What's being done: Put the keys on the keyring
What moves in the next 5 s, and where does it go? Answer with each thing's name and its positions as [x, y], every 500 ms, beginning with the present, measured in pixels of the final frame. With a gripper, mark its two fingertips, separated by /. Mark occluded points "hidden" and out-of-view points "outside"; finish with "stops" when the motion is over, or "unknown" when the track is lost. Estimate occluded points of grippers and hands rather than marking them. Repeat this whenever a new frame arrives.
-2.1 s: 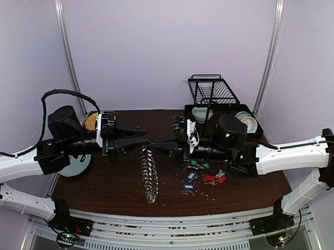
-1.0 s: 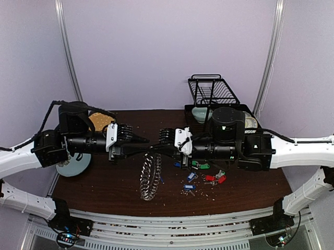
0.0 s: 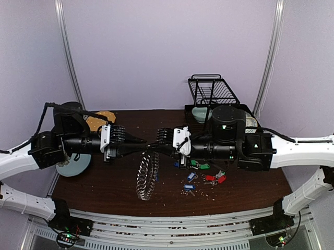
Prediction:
metal disc with keyrings: [148, 174] [151, 173] [148, 163] [151, 172] [143, 169] [144, 170] [150, 172] [149, 169] [149, 164] [148, 161] [144, 164]
key with blue tag: [156, 179] hidden hidden hidden hidden hidden hidden hidden hidden hidden [133, 172]
left gripper: [147, 142]/[147, 147] [150, 146]/[149, 148] [145, 146]/[145, 148] [144, 148]/[144, 150] [142, 149]/[142, 152] [142, 150]/[142, 152] [141, 149]/[141, 152] [142, 149]/[142, 151] [143, 146]/[143, 148] [142, 143]/[142, 146] [139, 138]/[140, 146]
right gripper: [148, 145]/[148, 148] [150, 145]/[149, 149] [149, 140]/[148, 150] [152, 146]/[151, 153] [154, 142]/[153, 151] [147, 149]/[147, 155] [145, 146]/[144, 152] [147, 142]/[147, 152] [145, 142]/[145, 149] [143, 142]/[143, 146] [143, 141]/[143, 144]

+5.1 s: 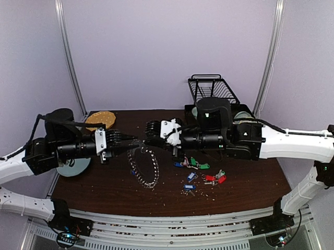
metal disc with keyrings: [143, 164] [145, 159] [147, 155] [148, 152] [148, 154] [148, 156] [151, 157] [148, 160] [148, 158] [150, 156] [151, 155]
key with blue tag: [133, 172] hidden hidden hidden hidden [142, 162] [137, 157] [134, 164] [133, 160] [134, 158] [135, 157]
left gripper: [138, 137]/[139, 146] [141, 132]/[142, 139] [144, 127]/[145, 132] [146, 125]/[147, 130] [147, 130]/[147, 133] [147, 135]/[147, 137] stops
right gripper: [144, 141]/[144, 143] [144, 134]/[145, 137] [145, 128]/[146, 131] [147, 125]/[147, 129] [150, 127]/[151, 132] [154, 130]/[154, 136] [149, 138]/[151, 145] [147, 137]/[148, 143] stops

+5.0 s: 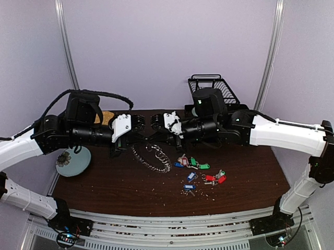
metal disc with keyrings: [151, 155] [149, 154] [151, 150] [152, 148] [152, 149] [148, 153] [147, 157] [149, 156] [145, 155] stops
key with blue tag: [135, 157] [134, 158] [140, 155] [139, 152] [145, 150] [135, 158] [132, 164] [134, 166] [133, 163] stops
left gripper: [148, 138]/[147, 140] [138, 127]/[137, 132] [141, 131]/[141, 136] [144, 128]/[143, 134] [144, 125]/[144, 131] [141, 124]/[144, 132] [142, 130]/[144, 136] [144, 134]/[144, 137] [145, 135]/[144, 137] stops
right gripper: [148, 137]/[148, 140] [148, 135]/[148, 138] [146, 128]/[146, 132] [147, 126]/[148, 130] [146, 128]/[146, 132] [145, 133]/[146, 136] [145, 134]/[146, 138] [147, 131]/[146, 137] [148, 132]/[146, 139] [144, 133]/[144, 139] [144, 134]/[144, 140]

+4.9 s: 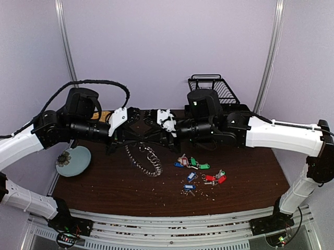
metal disc with keyrings: [144, 156] [145, 157] [148, 158] [151, 159] [152, 160] [150, 162] [149, 164] [149, 159] [150, 152] [152, 148] [152, 147]
key with blue tag: [133, 161] [134, 162] [136, 165] [139, 163] [140, 162] [134, 169] [128, 176] hidden hidden hidden hidden
left gripper: [144, 137]/[144, 140] [144, 137]/[144, 140] [135, 129]/[137, 143] [136, 138]/[138, 149] [140, 146]/[140, 155] [139, 138]/[137, 155] [138, 130]/[134, 154] [136, 123]/[136, 141] [135, 119]/[139, 127] [145, 124]/[145, 130] [148, 123]/[147, 127]
right gripper: [144, 133]/[144, 140] [144, 136]/[144, 141] [146, 140]/[146, 143] [145, 140]/[146, 143] [143, 140]/[144, 143] [141, 141]/[142, 144] [139, 142]/[140, 145] [142, 136]/[143, 140] [146, 129]/[146, 132] [148, 126]/[148, 130] [149, 125]/[149, 129]

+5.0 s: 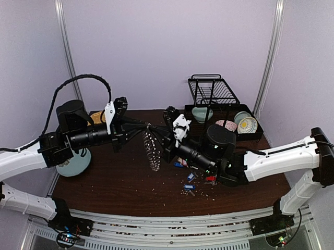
metal disc with keyrings: [152, 147] [150, 148] [162, 149] [154, 146] [147, 142] [143, 140] [143, 140] [141, 139] [144, 137] [151, 142] [153, 147]
key with blue tag: hidden hidden [158, 162] hidden hidden hidden hidden hidden hidden [130, 152] [138, 145]
left gripper: [148, 123]/[148, 127] [137, 120]/[142, 129] [136, 122]/[139, 132] [139, 112]/[141, 117] [144, 111]/[145, 114] [145, 114]/[145, 117] [142, 115]/[143, 118] [141, 115]/[142, 118] [131, 106]/[132, 109] [130, 107]/[133, 114] [138, 114]/[142, 125]
right gripper: [149, 125]/[149, 129] [146, 129]/[146, 132] [153, 129]/[153, 132] [149, 127]/[148, 130] [145, 125]/[144, 128] [142, 123]/[141, 127] [141, 122]/[140, 125] [140, 122]/[139, 125] [145, 120]/[144, 122] [155, 118]/[155, 120] [153, 122]/[153, 125]

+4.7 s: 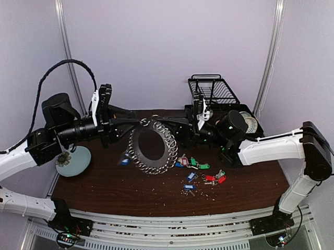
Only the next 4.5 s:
metal disc with keyrings: [152, 146] [154, 147] [149, 150] [148, 149] [150, 151] [145, 155] [147, 153] [145, 153] [147, 152] [149, 153]
key with blue tag: [124, 160] [145, 138] [142, 146] [135, 155] [138, 154] [129, 160] hidden [135, 157] stops
left gripper: [136, 113]/[140, 122] [140, 115]/[143, 127] [145, 122]/[148, 130] [145, 126]/[145, 130] [146, 130]/[146, 132] [144, 134]/[144, 136] [145, 135]/[145, 137] [142, 135]/[142, 137] [145, 134]/[145, 136] [146, 135]/[146, 137]
right gripper: [157, 118]/[157, 120] [150, 124]/[150, 128] [147, 130]/[147, 134] [146, 129]/[146, 132] [147, 131]/[145, 134] [151, 117]/[151, 130] [151, 125]/[149, 136] [167, 131]/[167, 142] [196, 149]/[203, 156] [200, 165]/[208, 167]

